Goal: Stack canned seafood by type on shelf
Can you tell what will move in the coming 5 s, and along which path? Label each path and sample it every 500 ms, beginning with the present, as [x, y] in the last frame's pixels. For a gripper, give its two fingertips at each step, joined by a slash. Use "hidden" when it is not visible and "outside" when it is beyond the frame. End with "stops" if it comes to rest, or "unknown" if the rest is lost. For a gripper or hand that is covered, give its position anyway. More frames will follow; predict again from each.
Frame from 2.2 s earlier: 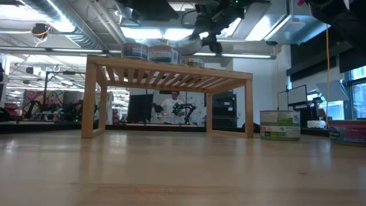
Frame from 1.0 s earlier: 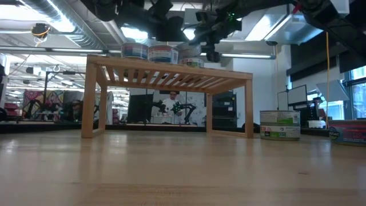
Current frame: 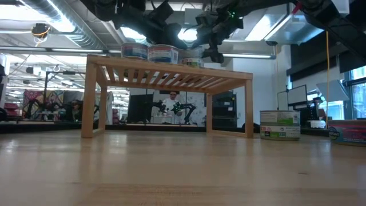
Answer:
robot's left gripper: [179, 47]/[186, 48] [180, 43]/[187, 43] [178, 48]/[185, 49] [178, 47]/[185, 48] [178, 46]/[185, 48] [179, 46]/[185, 48] [178, 44]/[185, 46] [178, 43]/[185, 45] [169, 27]/[176, 26] [168, 28]/[171, 26] [173, 3]/outside
robot's right gripper: [192, 49]/[197, 59] [195, 50]/[200, 60] [193, 49]/[198, 59] [194, 51]/[198, 60] [193, 51]/[197, 61] [193, 53]/[201, 66] [197, 48]/[204, 62] [193, 44]/[198, 58] [205, 41]/[211, 51] [223, 6]/[222, 19] outside

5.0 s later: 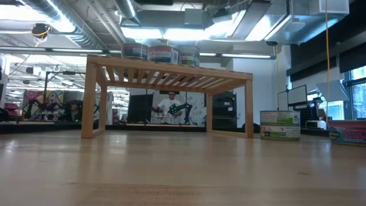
blue and pink salmon can: [353, 133] [353, 133] [353, 133] [353, 133] [353, 133] [349, 133] [340, 133] [316, 134] [300, 135] stops
robot's left gripper: [173, 3]/outside [171, 2]/outside [169, 8]/outside [168, 8]/outside [168, 8]/outside [168, 8]/outside [168, 8]/outside [168, 7]/outside [168, 7]/outside [175, 14]/[170, 1] [190, 26]/[187, 15]
robot's right gripper: outside [264, 41]/[262, 44] [302, 99]/[294, 99] [332, 111]/[337, 107] [335, 129]/[339, 120] [334, 132]/[338, 123] [323, 132]/[330, 127] [291, 110]/[298, 122] [279, 110]/[285, 127] [286, 121]/[283, 126] [291, 126]/[288, 127]

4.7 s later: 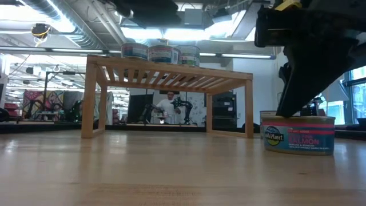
blue and pink salmon can: [299, 135] [300, 135] [305, 136] [310, 136] [310, 135] [310, 135] [309, 134] [304, 133] [298, 133] [297, 129] [299, 121]
robot's left gripper: [181, 20]/[177, 9] [194, 33]/[191, 23] [197, 38]/[194, 29] [197, 37]/[195, 28] [197, 37]/[195, 28] [197, 38]/[195, 29] [197, 38]/[195, 29] [197, 38]/[195, 30] [197, 38]/[195, 30] [190, 45]/[185, 41] [181, 40]/[171, 36]
robot's right gripper: [289, 124]/[285, 126] [293, 127]/[290, 128] [310, 127]/[304, 131] [321, 127]/[310, 134] [329, 132]/[319, 137] [321, 134]/[312, 137] [304, 121]/[298, 120] [306, 131]/[299, 128] [305, 130]/[304, 129] [310, 132]/[310, 132] [318, 135]/[318, 135]

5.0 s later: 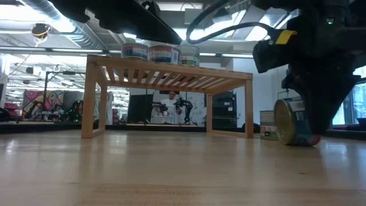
blue and pink salmon can: [299, 121] [295, 121] [298, 121] [300, 121] [302, 121] [303, 121] [301, 121] [301, 121] [290, 113] [276, 103] [241, 68]
robot's left gripper: [181, 40]/[171, 36] [182, 40]/[172, 35] [184, 44]/[178, 39] [184, 45]/[177, 41] [184, 45]/[177, 41] [182, 48]/[174, 45] [182, 48]/[174, 45] [182, 48]/[174, 45] [182, 49]/[174, 45] [177, 46]/[168, 43] [155, 3]/outside
robot's right gripper: [318, 135]/[318, 135] [351, 122]/[350, 122] [357, 96]/[355, 99] [352, 92]/[365, 100] [290, 100]/[329, 104] [289, 115]/[328, 114] [276, 114]/[315, 114] [272, 118]/[318, 119] [276, 130]/[314, 128] [281, 129]/[299, 126] [235, 76]/[245, 76]

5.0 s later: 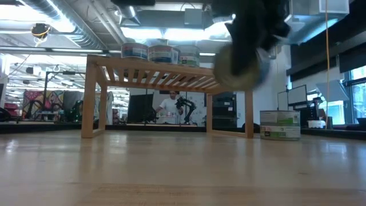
blue and pink salmon can: [241, 68] [196, 8] [174, 10] [170, 24] [167, 33] [164, 36] [164, 38] stops
robot's left gripper: [155, 3]/outside outside outside [156, 8]/[160, 3] [159, 18]/[164, 16] [157, 25]/[160, 24] [155, 28]/[157, 29] [155, 26]/[157, 26] [152, 7]/[153, 4] outside [168, 16]/[165, 10]
robot's right gripper: [235, 76]/[245, 76] [189, 11]/[191, 3] [169, 15]/[169, 5] [164, 29]/[164, 21] [161, 33]/[161, 25] [157, 33]/[156, 24] [154, 31]/[154, 24] [156, 29]/[156, 21] [183, 2]/outside [251, 14]/[252, 13] [298, 64]/[295, 65]

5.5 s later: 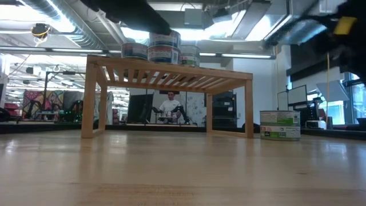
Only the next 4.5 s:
green and white tuna can: hidden hidden hidden hidden hidden hidden hidden [364, 149] [341, 151] [285, 144]
robot's left gripper: [171, 32]/[169, 28] [174, 27]/[172, 22] [174, 27]/[172, 22] [174, 28]/[172, 21] [174, 28]/[173, 20] [174, 27]/[172, 17] [173, 24]/[170, 14] [173, 24]/[170, 14] [173, 24]/[170, 14] [180, 42]/[183, 28]
robot's right gripper: outside outside outside outside outside outside outside outside [348, 133]/[348, 134] [278, 130]/[278, 130]

